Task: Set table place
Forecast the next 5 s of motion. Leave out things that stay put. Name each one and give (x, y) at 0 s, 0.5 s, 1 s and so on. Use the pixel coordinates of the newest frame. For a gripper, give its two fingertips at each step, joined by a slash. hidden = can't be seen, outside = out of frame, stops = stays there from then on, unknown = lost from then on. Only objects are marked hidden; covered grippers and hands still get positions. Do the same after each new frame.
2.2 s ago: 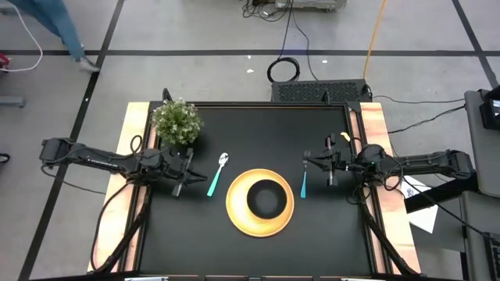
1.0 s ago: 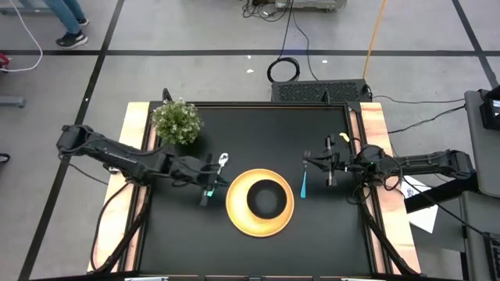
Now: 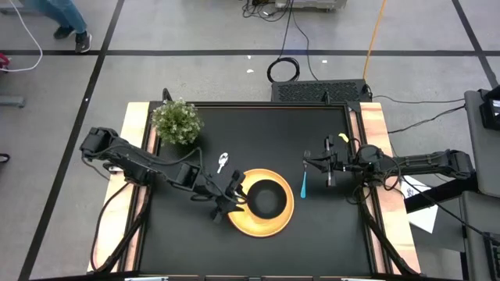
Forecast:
left gripper: (248, 197)/(244, 211) (252, 197)/(245, 212) (254, 199)/(245, 215) (255, 201)/(244, 217) (254, 202)/(244, 218) (254, 203)/(244, 217) (252, 205)/(246, 214) (251, 207)/(248, 212) stops

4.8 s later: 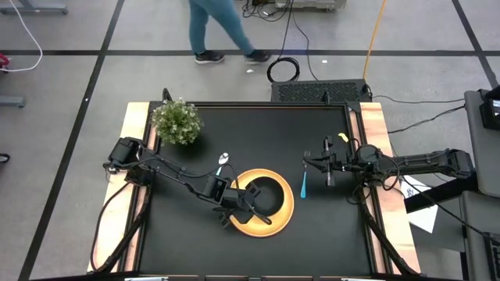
left gripper: (248, 205)/(246, 208) (247, 205)/(245, 208) (246, 206)/(244, 209) (244, 207)/(241, 210) (241, 207)/(239, 211) (242, 206)/(238, 212) (243, 205)/(237, 214) (244, 203)/(236, 216) (248, 199)/(239, 214) (243, 188)/(236, 202) (229, 168)/(227, 175)

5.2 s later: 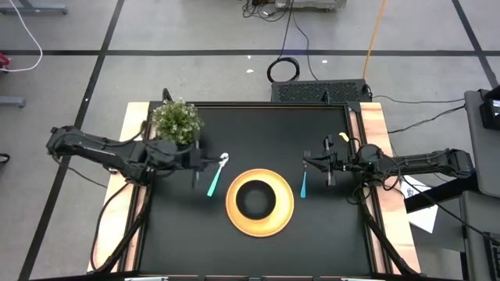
left gripper: (223, 159)/(223, 162) (210, 155)/(210, 158) (204, 160)/(204, 163) (202, 165)/(202, 167) (202, 168)/(202, 170) stops
right gripper: (304, 158)/(304, 160) (304, 158)/(304, 159) (304, 155)/(304, 157) (303, 154)/(303, 157) (305, 145)/(305, 153) (312, 131)/(308, 141) (317, 141)/(309, 152) (318, 150)/(308, 161) (314, 155)/(304, 164) (312, 161)/(299, 166) (311, 167)/(297, 171)

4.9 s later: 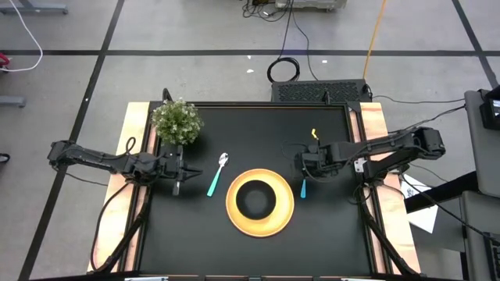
right gripper: (312, 165)/(297, 169) (309, 173)/(295, 178) (308, 177)/(294, 181) (308, 180)/(294, 183) (307, 181)/(295, 185) (305, 181)/(299, 184) (303, 178)/(300, 180) (303, 176)/(300, 177) (303, 178)/(300, 179) stops

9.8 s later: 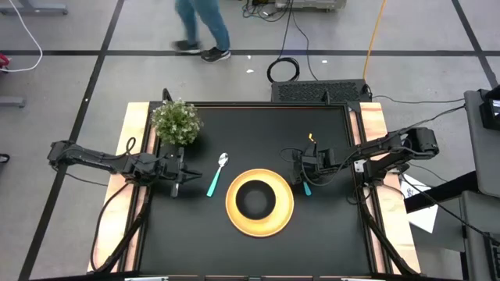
fork with blue handle: (302, 173) (301, 172) (301, 171) (296, 172) (295, 174) (295, 172) (294, 171) stops
right gripper: (305, 180)/(302, 181) (305, 179)/(302, 180) (305, 178)/(302, 180) (300, 179)/(297, 180) (299, 181)/(296, 182) (298, 180)/(295, 180) (298, 178)/(295, 179) stops

